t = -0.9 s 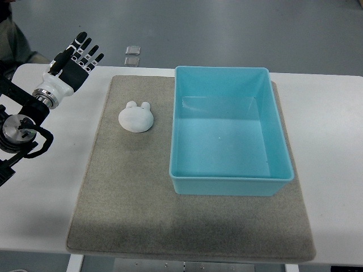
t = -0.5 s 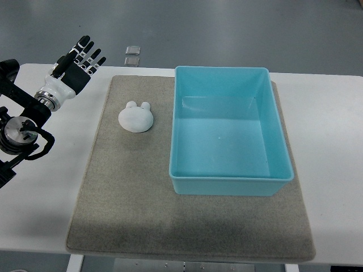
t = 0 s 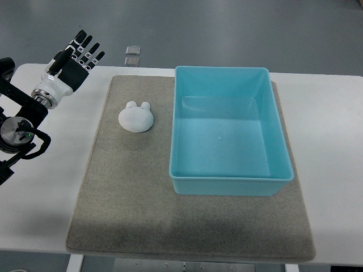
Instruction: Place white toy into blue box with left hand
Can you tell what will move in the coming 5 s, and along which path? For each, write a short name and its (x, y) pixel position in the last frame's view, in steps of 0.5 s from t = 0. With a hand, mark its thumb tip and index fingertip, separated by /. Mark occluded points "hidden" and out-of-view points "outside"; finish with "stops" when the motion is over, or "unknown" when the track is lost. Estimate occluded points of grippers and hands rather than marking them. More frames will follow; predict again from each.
white bunny plush toy: (136, 118) (136, 118) (136, 118) (136, 118) (136, 118) (136, 118) (136, 118) (137, 120) (134, 118) (127, 84) (154, 44)
black and white robot hand: (84, 33)/(83, 31) (88, 36)/(88, 32) (99, 60)/(102, 38) (111, 83)/(115, 44) (118, 110)/(130, 59) (119, 132)/(142, 88) (124, 136)/(147, 100) (127, 134)/(145, 108) (129, 127)/(141, 108) (124, 91)/(128, 70) (150, 53)/(152, 26)

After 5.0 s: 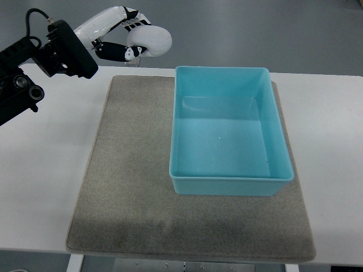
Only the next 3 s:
white bunny plush toy: (149, 40) (204, 91) (216, 110) (212, 148) (215, 162) (223, 148) (225, 144)
black and white robot hand: (146, 49)/(147, 22) (199, 98)/(206, 71) (210, 118)/(219, 91) (203, 96)/(206, 50) (173, 64)/(165, 20) (116, 34)/(99, 16) (87, 31)/(72, 25)

